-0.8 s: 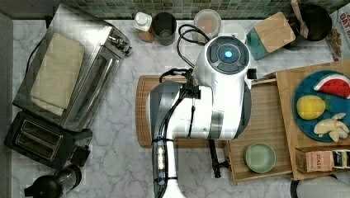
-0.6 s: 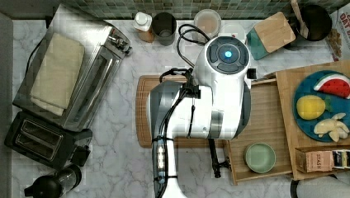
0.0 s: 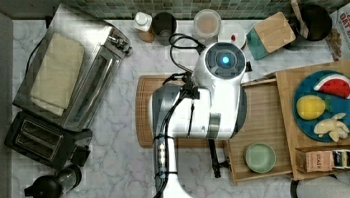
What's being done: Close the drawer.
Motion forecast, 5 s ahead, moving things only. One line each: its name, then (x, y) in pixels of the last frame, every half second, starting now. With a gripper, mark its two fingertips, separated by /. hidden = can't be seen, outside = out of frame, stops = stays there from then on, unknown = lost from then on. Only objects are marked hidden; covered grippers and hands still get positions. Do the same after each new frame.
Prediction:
wooden drawer with black handle: (258, 131) (258, 131) (258, 131) (258, 131) (258, 131) (259, 131) (260, 130) (263, 130) (283, 126) (307, 122) (315, 120)
small green bowl: (260, 158) (260, 158) (260, 158) (260, 158) (260, 158) (262, 157) (263, 157) (266, 157) (285, 154) hidden hidden
gripper: (203, 92)/(199, 89) (202, 96)/(196, 96) (195, 103)/(190, 103) (188, 116)/(184, 117) (191, 128)/(187, 129) (195, 133)/(191, 134) (202, 134)/(198, 135) (213, 135)/(209, 136) (232, 132)/(227, 133) (259, 127)/(255, 128) (266, 125)/(262, 126)

